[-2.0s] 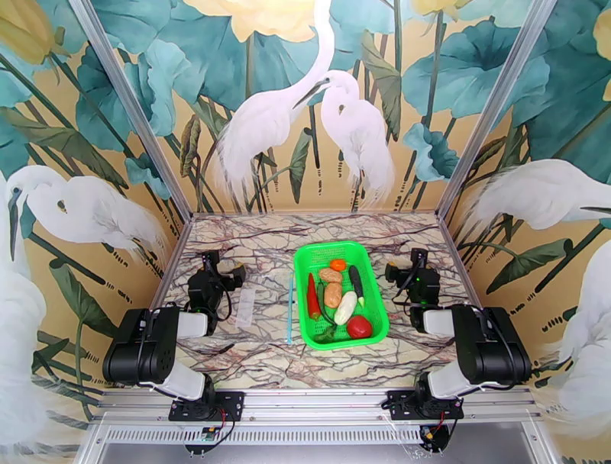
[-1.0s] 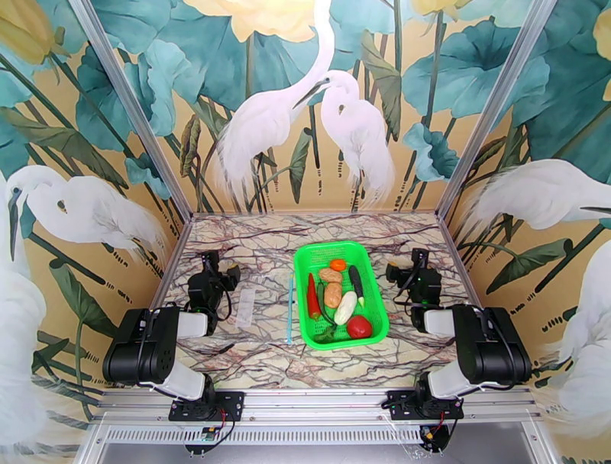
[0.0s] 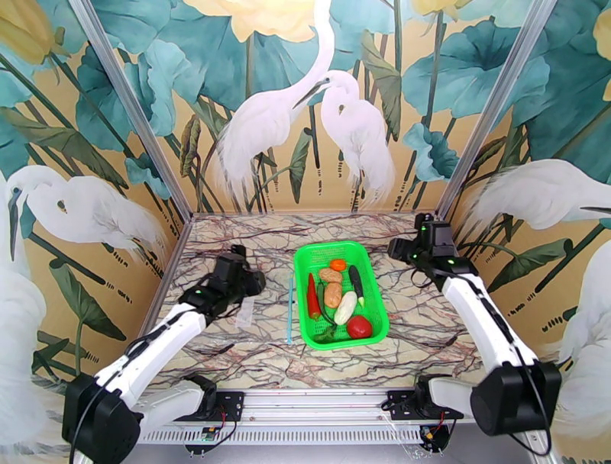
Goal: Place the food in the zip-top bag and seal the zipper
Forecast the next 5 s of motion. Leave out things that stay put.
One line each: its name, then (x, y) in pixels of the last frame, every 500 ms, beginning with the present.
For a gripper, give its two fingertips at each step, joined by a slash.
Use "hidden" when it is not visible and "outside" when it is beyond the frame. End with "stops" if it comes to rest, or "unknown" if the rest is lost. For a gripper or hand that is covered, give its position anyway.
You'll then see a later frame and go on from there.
clear zip-top bag with blue zipper: (260, 309) (260, 309) (260, 309) (259, 309) (260, 307) (264, 296) (268, 285) (272, 278) (270, 272) (259, 259) (263, 268)
left gripper: (250, 285)/(256, 286) (288, 305)/(291, 308) (293, 306)/(295, 310) (292, 308)/(293, 310) (290, 305)/(292, 307) (290, 287)/(292, 289) (290, 269)/(291, 271) (289, 258)/(290, 260) (272, 254)/(273, 256) (241, 245)/(242, 247) (253, 251)/(254, 253)
right gripper: (391, 252)/(401, 252) (379, 264)/(385, 259) (375, 266)/(381, 261) (375, 266)/(380, 260) (369, 265)/(375, 259) (343, 263)/(349, 258) (317, 260)/(323, 257) (300, 258)/(304, 255) (301, 255)/(302, 253) (293, 246)/(294, 243) (295, 255)/(298, 252)

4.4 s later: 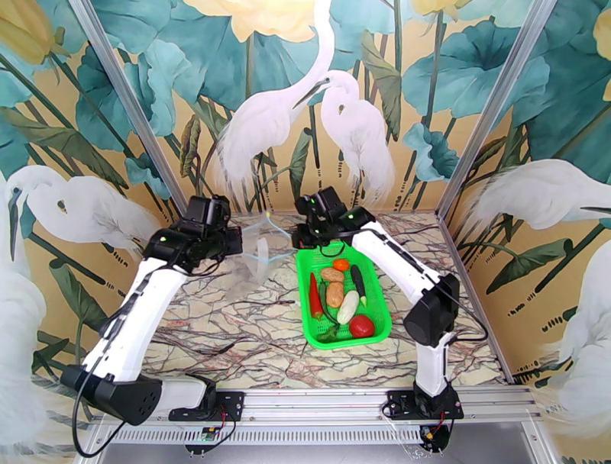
clear zip-top bag with blue zipper: (259, 258) (262, 266) (266, 275) (268, 280) (267, 281) (266, 280) (266, 280) (269, 277) (277, 270) (284, 265) (285, 264)
large tan potato: (335, 295) (335, 295) (335, 295) (335, 295) (335, 295) (335, 295) (334, 295) (332, 279) (323, 251) (310, 254) (307, 259)
left gripper: (239, 244)/(240, 246) (251, 250)/(252, 252) (263, 255)/(264, 257) (272, 259)/(273, 261) (275, 260)/(276, 262) (277, 261)/(277, 263) (277, 261)/(278, 263) (280, 259)/(281, 261) (287, 252)/(288, 254) (292, 246)/(293, 248) (292, 245)/(293, 247)
right gripper: (292, 244)/(293, 242) (294, 253)/(297, 250) (297, 261)/(302, 259) (305, 271)/(315, 270) (324, 283)/(340, 284) (327, 288)/(344, 289) (327, 291)/(343, 292) (325, 277)/(340, 278) (316, 246)/(331, 250) (303, 250)/(318, 253) (299, 253)/(316, 257)

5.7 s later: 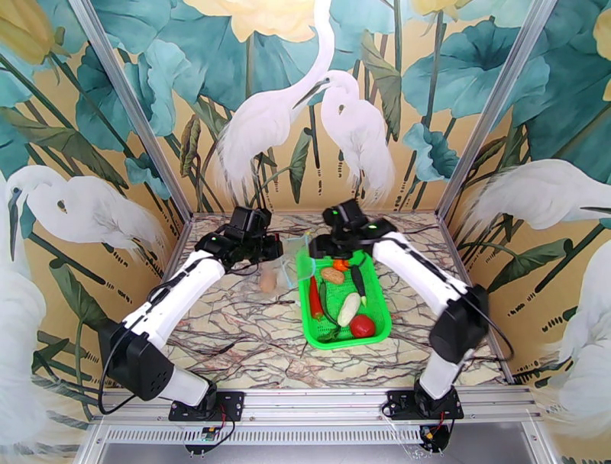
clear zip-top bag with blue zipper: (280, 270) (272, 275) (268, 278) (268, 277) (271, 273) (274, 269) (278, 264) (287, 257) stops
large tan potato: (268, 281) (263, 283) (259, 284) (259, 283) (263, 281) (267, 279) (272, 276) (282, 269) (285, 266) (283, 265) (271, 265)
white radish with green leaves: (347, 313) (347, 313) (347, 313) (346, 308) (341, 283) (337, 258) (331, 236) (318, 230) (304, 238) (300, 255) (279, 271)
left gripper: (281, 253)/(282, 255) (278, 260)/(279, 262) (276, 262)/(277, 264) (275, 261)/(276, 263) (278, 256)/(279, 258) (281, 251)/(282, 253) (284, 245)/(285, 247) (289, 236)/(290, 238) stops
right gripper: (309, 253)/(326, 257) (333, 290)/(352, 293) (341, 305)/(359, 308) (341, 300)/(356, 304) (337, 274)/(352, 278) (333, 247)/(348, 252) (327, 225)/(342, 230) (312, 221)/(327, 225) (297, 228)/(311, 232) (294, 233)/(312, 237) (311, 224)/(327, 227)

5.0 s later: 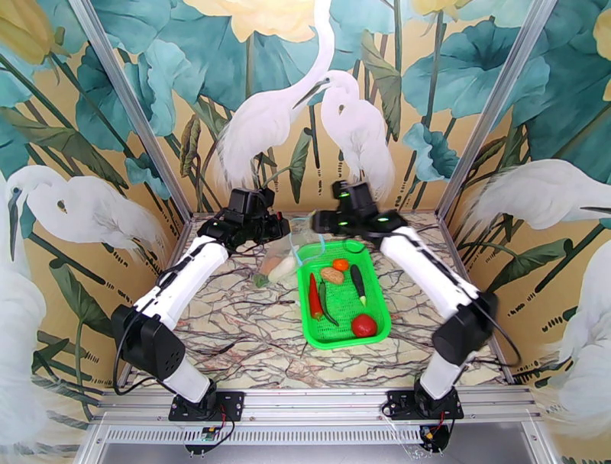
small brown potato: (332, 276) (332, 276) (332, 276) (331, 276) (330, 275) (326, 274) (327, 272) (340, 261) (323, 233) (306, 236) (290, 250)
left gripper: (288, 231)/(289, 233) (282, 238)/(283, 240) (277, 241)/(278, 242) (274, 239)/(275, 241) (274, 239)/(275, 241) (274, 241)/(275, 243) (274, 242)/(275, 244) (275, 237)/(276, 239) (280, 230)/(281, 232) stops
right gripper: (311, 224)/(327, 227) (330, 252)/(347, 254) (326, 273)/(345, 275) (323, 275)/(341, 277) (317, 283)/(336, 282) (316, 276)/(334, 275) (319, 273)/(335, 272) (333, 261)/(348, 260) (318, 238)/(329, 238) (300, 238)/(313, 239) (295, 245)/(309, 246)

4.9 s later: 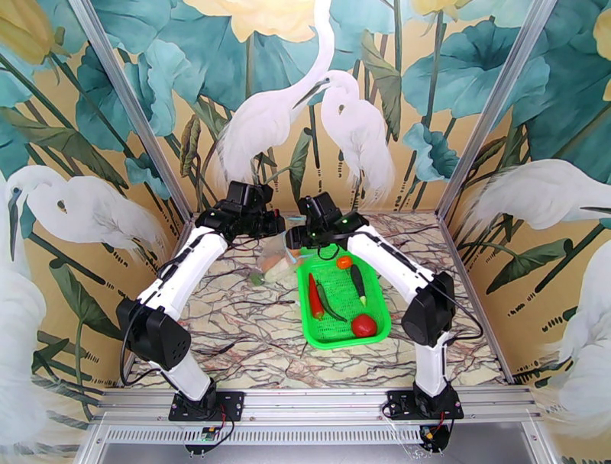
clear zip-top bag with blue zipper: (285, 250) (284, 250) (284, 250) (284, 250) (284, 250) (284, 250) (285, 250) (287, 246) (291, 237) stops
large tan potato: (271, 262) (271, 262) (271, 262) (271, 262) (271, 262) (271, 262) (271, 261) (274, 257) (280, 249) stops
small brown potato: (294, 246) (276, 266) (276, 267) (276, 267) (276, 267) (276, 267) (276, 267) (278, 263) (284, 255) (282, 257) (279, 261)
white radish with green leaves: (276, 269) (276, 267) (276, 267) (276, 267) (276, 267) (276, 267) (276, 267) (279, 263) (285, 253) (284, 254) (281, 257)
green chili pepper: (327, 303) (327, 303) (327, 303) (327, 303) (327, 302) (337, 287) (345, 245) (336, 211) (310, 215) (301, 225) (299, 235)
left gripper: (284, 228)/(285, 230) (284, 227)/(284, 229) (284, 228)/(284, 230) (284, 228)/(284, 230) (284, 228)/(284, 230) (284, 228)/(284, 230) (284, 227)/(285, 229) (287, 221)/(288, 223) (290, 212)/(291, 214) stops
right gripper: (287, 243)/(302, 244) (326, 249)/(340, 252) (333, 295)/(349, 296) (321, 300)/(335, 299) (323, 299)/(331, 298) (332, 282)/(339, 282) (342, 243)/(348, 244) (332, 216)/(338, 218) (305, 220)/(311, 223) (295, 224)/(303, 228) (312, 216)/(323, 221)

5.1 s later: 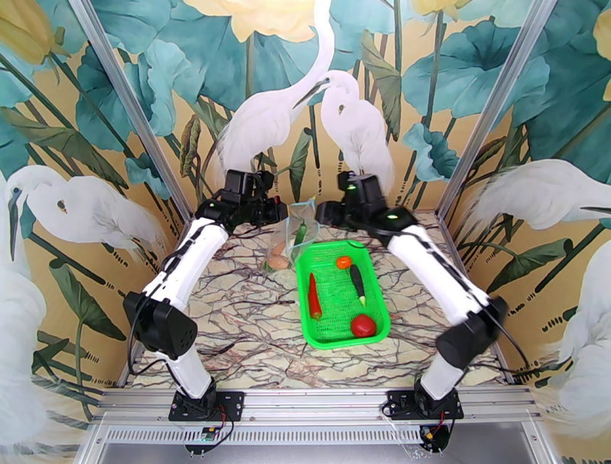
clear zip-top bag with blue zipper: (290, 237) (287, 242) (287, 242) (287, 242) (287, 242) (288, 245) (289, 246) stops
small brown potato: (278, 262) (275, 268) (275, 269) (275, 269) (275, 269) (276, 271) (277, 272) (275, 271) (277, 271) (277, 274) (278, 277)
green chili pepper: (299, 237) (295, 244) (294, 245) (294, 245) (294, 245) (293, 248) stops
red chili pepper: (314, 298) (314, 298) (314, 298) (314, 298) (315, 296) (325, 280) (342, 240) (323, 254) (312, 262) (306, 247) (305, 242)
left gripper: (286, 214)/(287, 216) (280, 223)/(281, 225) (280, 224)/(281, 226) (280, 224)/(281, 226) (280, 224)/(281, 226) (280, 227)/(281, 229) (281, 229)/(282, 231) (289, 230)/(290, 232) (294, 234)/(295, 236) stops
right gripper: (316, 214)/(327, 219) (330, 281)/(346, 284) (315, 302)/(332, 303) (310, 306)/(326, 305) (311, 307)/(323, 305) (321, 293)/(333, 291) (337, 256)/(347, 256) (320, 273)/(327, 278) (309, 273)/(317, 279) (301, 257)/(308, 261) (299, 250)/(305, 254)

